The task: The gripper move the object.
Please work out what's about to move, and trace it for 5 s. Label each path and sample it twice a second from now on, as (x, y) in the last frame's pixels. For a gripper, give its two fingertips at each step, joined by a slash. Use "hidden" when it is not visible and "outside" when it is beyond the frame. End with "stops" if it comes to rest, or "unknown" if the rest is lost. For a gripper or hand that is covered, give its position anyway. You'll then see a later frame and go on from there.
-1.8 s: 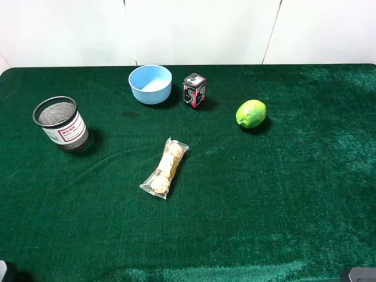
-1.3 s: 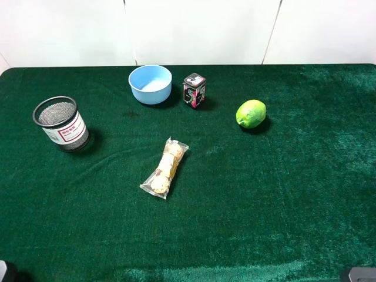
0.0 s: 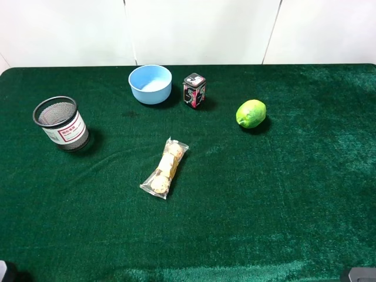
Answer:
black robot gripper: outside outside (301, 67)/(355, 83) (269, 73)/(321, 87) (250, 79)/(299, 92) (233, 97)/(275, 113) (230, 105)/(270, 121) (228, 112)/(265, 128) (230, 117)/(262, 132) (233, 119)/(259, 130) (232, 117)/(258, 127)

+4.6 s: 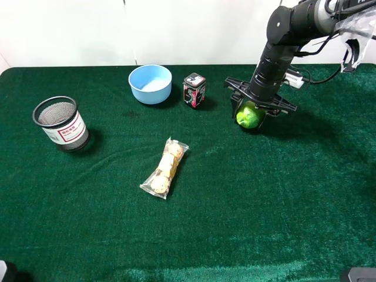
green lime: (250, 115) (248, 110) (247, 106) (241, 106) (220, 125) (200, 145) (189, 163) (193, 175) (198, 176) (202, 176) (202, 176)
black robot gripper: (234, 119)/(258, 130) (231, 116)/(258, 125) (228, 113)/(258, 121) (222, 115)/(254, 121) (202, 135)/(235, 137) (182, 156)/(216, 154) (172, 175)/(205, 170) (176, 186)/(208, 181) (182, 186)/(214, 180) (184, 186)/(219, 178) (181, 184)/(222, 174)

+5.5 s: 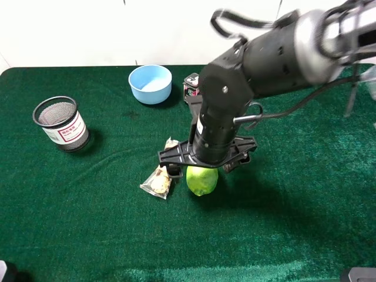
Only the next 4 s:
black robot gripper: (177, 181)/(226, 170) (185, 155)/(240, 139) (196, 127)/(256, 106) (231, 90)/(306, 60) (301, 58)/(375, 23) (350, 73)/(375, 38) outside outside outside

